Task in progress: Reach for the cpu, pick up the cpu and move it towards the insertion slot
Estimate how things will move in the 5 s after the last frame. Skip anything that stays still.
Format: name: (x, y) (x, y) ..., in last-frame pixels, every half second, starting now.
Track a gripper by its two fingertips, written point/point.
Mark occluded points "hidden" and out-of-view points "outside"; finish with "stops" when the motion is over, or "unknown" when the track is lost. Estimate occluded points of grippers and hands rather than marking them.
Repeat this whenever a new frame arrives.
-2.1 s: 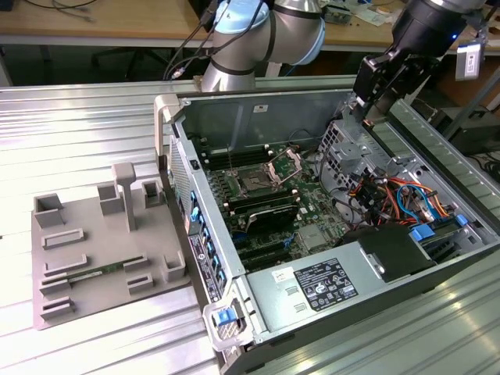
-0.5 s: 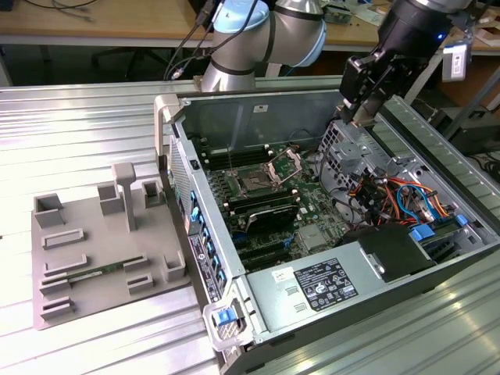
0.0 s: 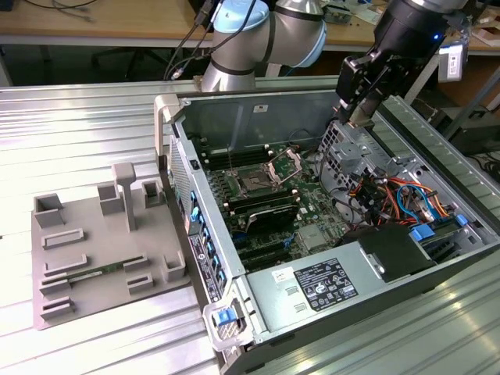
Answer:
square CPU chip: (355, 120) (354, 120) (351, 120) (348, 121) (346, 122) (342, 125) (334, 135) (330, 139) (328, 141) stops
gripper: (364, 115)/(344, 119) (362, 115)/(341, 119) (359, 116)/(338, 120) (356, 116)/(335, 120) (354, 118)/(333, 122) (352, 121)/(330, 124) (340, 136)/(318, 138) (339, 137)/(317, 139) (338, 138)/(315, 140) (336, 140)/(314, 142) (335, 141)/(313, 143)

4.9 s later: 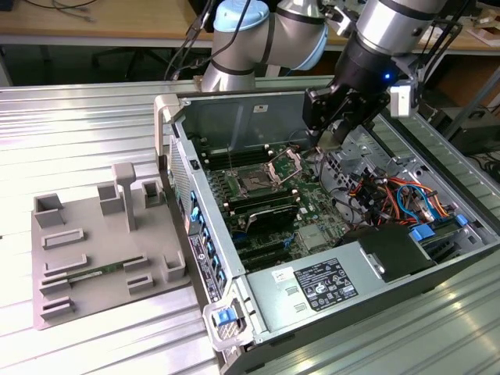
square CPU chip: (326, 143) (324, 144) (323, 145) (321, 146) (320, 147) stops
gripper: (335, 141)/(313, 143) (334, 142)/(311, 145) (332, 144)/(310, 146) (330, 145)/(308, 147) (329, 144)/(307, 147) (328, 144)/(306, 147) stops

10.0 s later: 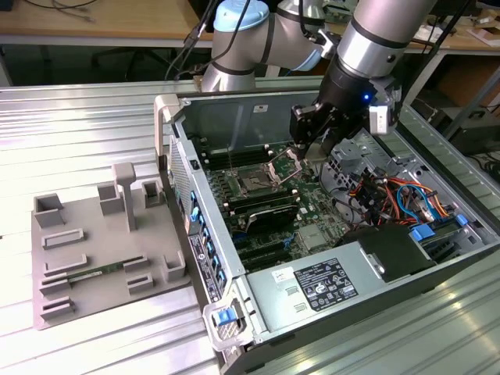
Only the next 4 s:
square CPU chip: (313, 154) (312, 154) (309, 154) (308, 154) (306, 153) (305, 152) (303, 151) stops
gripper: (323, 153)/(301, 155) (321, 152)/(299, 155) (318, 152)/(296, 155) (316, 151)/(295, 154) (315, 151)/(293, 154) (313, 151)/(292, 154) (312, 150)/(291, 153) (310, 149)/(289, 152) (308, 146)/(287, 149)

